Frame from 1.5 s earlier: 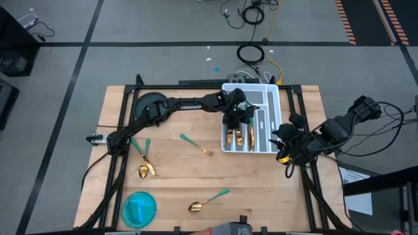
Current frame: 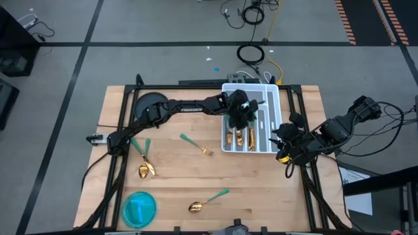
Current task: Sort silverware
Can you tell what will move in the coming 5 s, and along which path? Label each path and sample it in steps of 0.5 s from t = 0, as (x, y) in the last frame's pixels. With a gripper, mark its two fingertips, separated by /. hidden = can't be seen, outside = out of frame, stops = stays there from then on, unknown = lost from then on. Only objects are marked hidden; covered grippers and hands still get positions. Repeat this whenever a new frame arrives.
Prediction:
gold spoon with green handle: (208, 201) (208, 201) (208, 201) (208, 201) (208, 201) (208, 201) (208, 201) (208, 201) (223, 184) (237, 167) (249, 153)
robot's left gripper: (257, 119)/(254, 120) (239, 90)/(238, 94) (187, 110)/(186, 114) (168, 133)/(168, 138) (159, 130)/(159, 135) (157, 126)/(158, 131) (155, 127)/(155, 132) (155, 128)/(155, 134) (155, 128)/(155, 134) (157, 130)/(157, 135) (169, 135)/(169, 141)
robot's right gripper: (269, 139)/(272, 132) (270, 135)/(273, 129) (265, 137)/(268, 131) (225, 160)/(225, 153) (207, 185)/(205, 179) (210, 200)/(206, 194) (205, 202)/(202, 196) (207, 204)/(205, 199) (207, 200)/(207, 200) (218, 185)/(218, 185) (254, 149)/(254, 149)

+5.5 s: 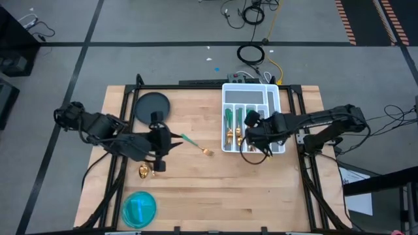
robot's left gripper: (182, 137)/(183, 142) (188, 140)/(189, 146) (188, 141)/(188, 146) (188, 140)/(188, 146) (188, 137)/(189, 142) (187, 133)/(188, 138) (185, 133)/(185, 137) (166, 145)/(166, 149) (156, 162)/(155, 166) (154, 165)/(152, 169) (151, 169)/(148, 174)
robot's right gripper: (261, 126)/(261, 126) (250, 124)/(250, 124) (242, 133)/(242, 133) (243, 131)/(243, 131) (239, 130)/(239, 130) (236, 134)/(236, 134) (241, 129)/(235, 127) (235, 116)/(231, 111) (244, 107)/(241, 99) (246, 114)/(243, 107) (247, 118)/(243, 109)

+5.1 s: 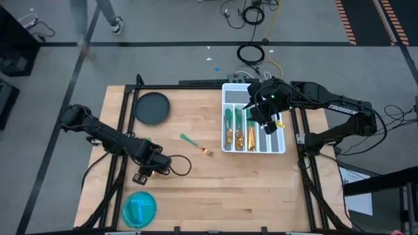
gold knife with green handle: (143, 156) (143, 156) hidden (146, 155) (146, 155) (146, 155) (146, 155) (146, 155) (147, 155) (149, 156) (155, 155)
robot's left gripper: (152, 167)/(149, 173) (155, 164)/(151, 170) (155, 166)/(152, 171) (154, 167)/(150, 173) (150, 165)/(147, 171) (152, 164)/(148, 169) (152, 165)/(147, 170) (151, 167)/(146, 172) (151, 168)/(146, 173) (147, 170)/(147, 170) (160, 169)/(160, 169)

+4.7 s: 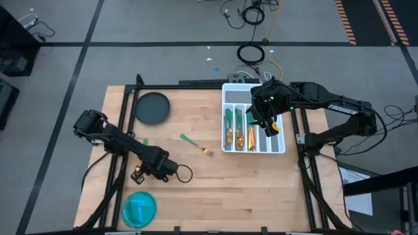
gold knife with green handle: (150, 157) (159, 154) (173, 147) (194, 130) (220, 110) (238, 113) (250, 122) (253, 125) (253, 127) stops
robot's left gripper: (148, 169)/(148, 169) (168, 169)/(168, 169) (185, 161)/(185, 161) (205, 144)/(205, 144) (229, 124)/(229, 124) (242, 130)/(242, 130) (254, 137)/(254, 137) (257, 135)/(257, 135) (256, 135)/(256, 135) (255, 138)/(255, 138) (254, 140)/(254, 140)
robot's right gripper: (249, 123)/(246, 113) (249, 123)/(246, 113) (254, 119)/(253, 109) (269, 109)/(269, 99) (278, 104)/(280, 93) (276, 101)/(279, 91) (276, 101)/(279, 91) (274, 100)/(276, 90) (268, 100)/(271, 90) stops

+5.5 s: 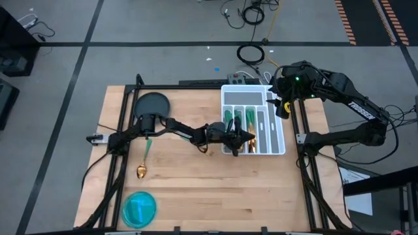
robot's left gripper: (256, 139)/(255, 140) (255, 137)/(255, 139) (253, 135)/(252, 137) (253, 137)/(252, 139) (248, 138)/(247, 140) (250, 140)/(248, 141) (254, 136)/(253, 138) (253, 134)/(252, 136) (240, 110)/(239, 113) (185, 109)/(185, 111) (164, 94)/(166, 97)
robot's right gripper: (266, 100)/(268, 91) (266, 100)/(268, 91) (266, 100)/(268, 91) (266, 100)/(269, 91) (266, 100)/(269, 91) (265, 103)/(267, 94) (259, 118)/(261, 110) (267, 113)/(270, 105) (277, 103)/(281, 95) (274, 100)/(279, 94) (225, 117)/(228, 110)

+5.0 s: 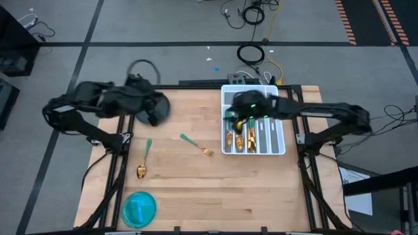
gold fork with green handle: (197, 145) (197, 145) (197, 145) (196, 145) (197, 140) (206, 132) (217, 122) (227, 113) (227, 122) (228, 126) (228, 129)
robot's left gripper: (164, 94)/(166, 97) (153, 89)/(155, 91) (152, 90)/(153, 92) (151, 90)/(153, 92) (150, 90)/(152, 93) (151, 90)/(152, 92) (154, 90)/(156, 92) stops
robot's right gripper: (225, 117)/(228, 110) (197, 141)/(199, 133) (195, 149)/(196, 141) (199, 148)/(199, 148) (199, 144)/(199, 144) (218, 111)/(218, 111) (231, 102)/(231, 102) (228, 113)/(228, 113) (226, 121)/(226, 121) (225, 125)/(225, 125) (227, 128)/(227, 128)

